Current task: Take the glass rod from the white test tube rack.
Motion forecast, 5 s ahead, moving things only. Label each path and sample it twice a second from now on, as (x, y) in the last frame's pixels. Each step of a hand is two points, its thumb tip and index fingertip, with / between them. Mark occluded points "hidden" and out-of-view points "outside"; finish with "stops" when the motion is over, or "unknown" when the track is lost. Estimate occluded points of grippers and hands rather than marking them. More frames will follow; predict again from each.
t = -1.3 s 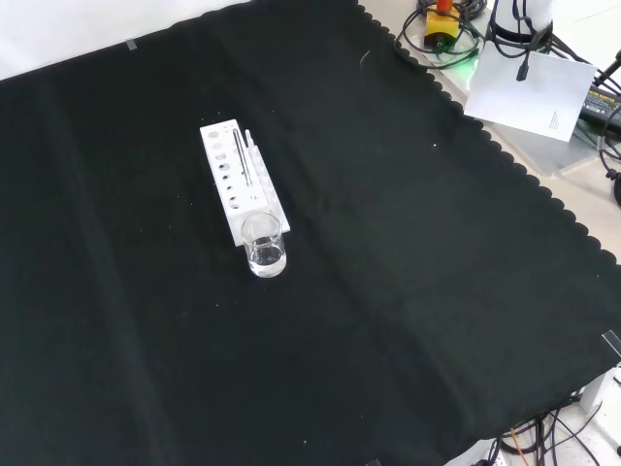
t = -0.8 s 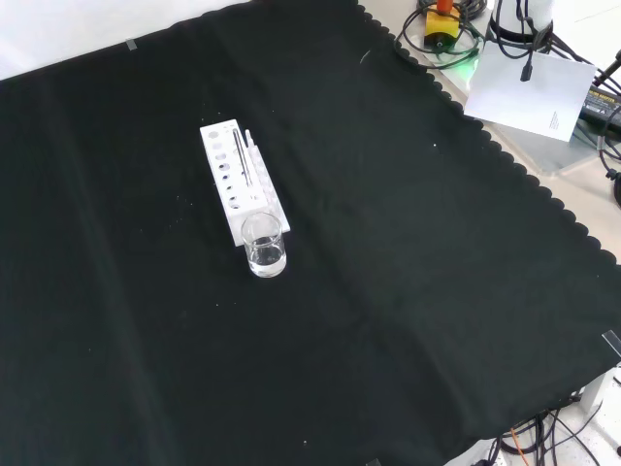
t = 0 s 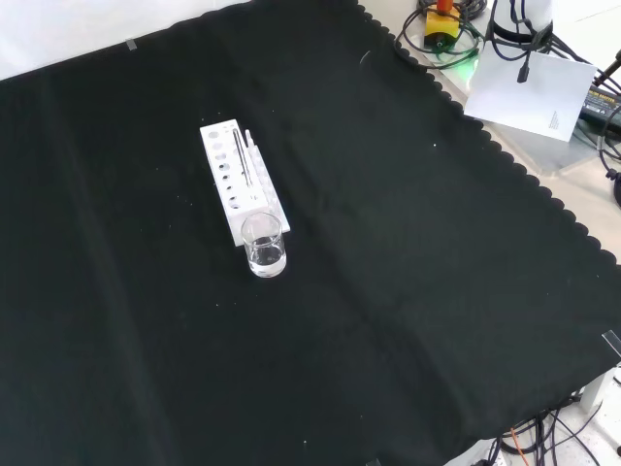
white robot hand: outside outside outside (271, 25)/(196, 11) (270, 62)/(198, 47) (273, 84)/(203, 73) (272, 94)/(202, 84) (275, 117)/(206, 111) (274, 137)/(208, 138) (269, 139)/(210, 145) (263, 135)/(216, 144)

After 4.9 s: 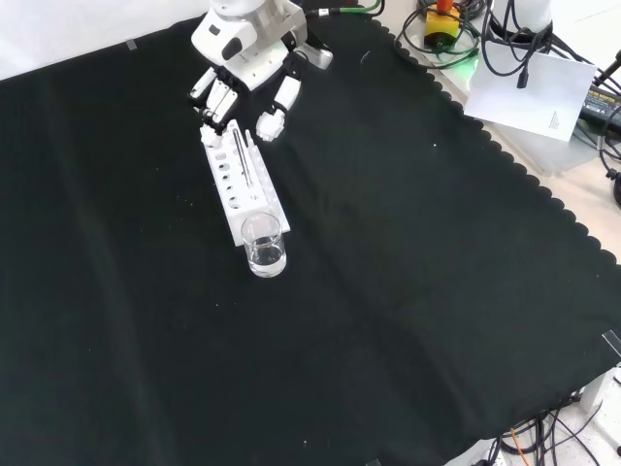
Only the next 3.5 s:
glass rod: (244, 171) (244, 171) (244, 171) (250, 170) (249, 170) (249, 167) (250, 156) (250, 146)
white robot hand: (265, 135)/(214, 145) (256, 135)/(221, 144) (255, 140)/(229, 145) (254, 140)/(238, 145) (252, 140)/(241, 146) (253, 137)/(243, 143) (256, 121)/(246, 127) (258, 108)/(247, 116)

